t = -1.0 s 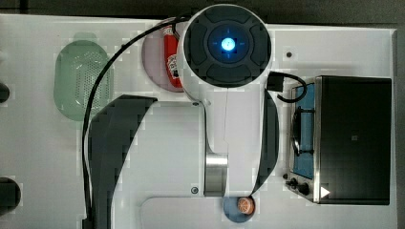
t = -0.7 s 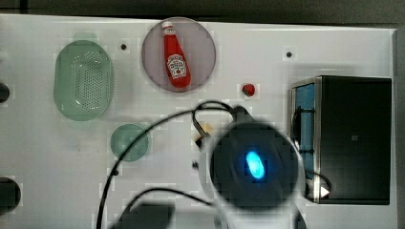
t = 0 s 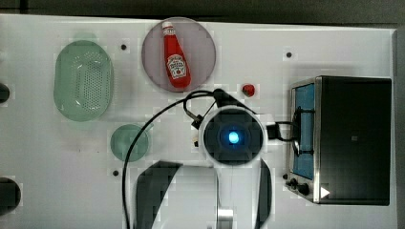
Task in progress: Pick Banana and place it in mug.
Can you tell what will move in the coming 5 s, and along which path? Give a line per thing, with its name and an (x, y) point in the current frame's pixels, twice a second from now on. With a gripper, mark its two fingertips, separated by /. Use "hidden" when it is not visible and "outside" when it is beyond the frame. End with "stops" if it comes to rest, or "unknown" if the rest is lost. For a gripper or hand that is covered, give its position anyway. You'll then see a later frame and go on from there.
peeled yellow banana: (207, 135) hidden hidden hidden hidden hidden (204, 131) (159, 135) hidden hidden hidden
gripper: (237, 150)/(207, 129) (227, 150)/(199, 142) (225, 140)/(198, 136) (223, 149)/(201, 147) (218, 137)/(207, 136) (223, 141)/(211, 139) (223, 146)/(205, 143) (152, 154)/(136, 149) (115, 161)/(101, 155) (123, 155)/(111, 148) (125, 154)/(105, 141)

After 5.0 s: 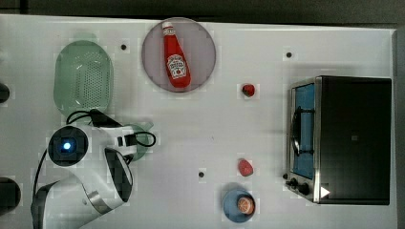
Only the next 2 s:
gripper: (124, 154)/(106, 142) (132, 148)/(107, 131) (155, 139)/(129, 113) (239, 161)/(217, 119) (256, 169)/(236, 125)

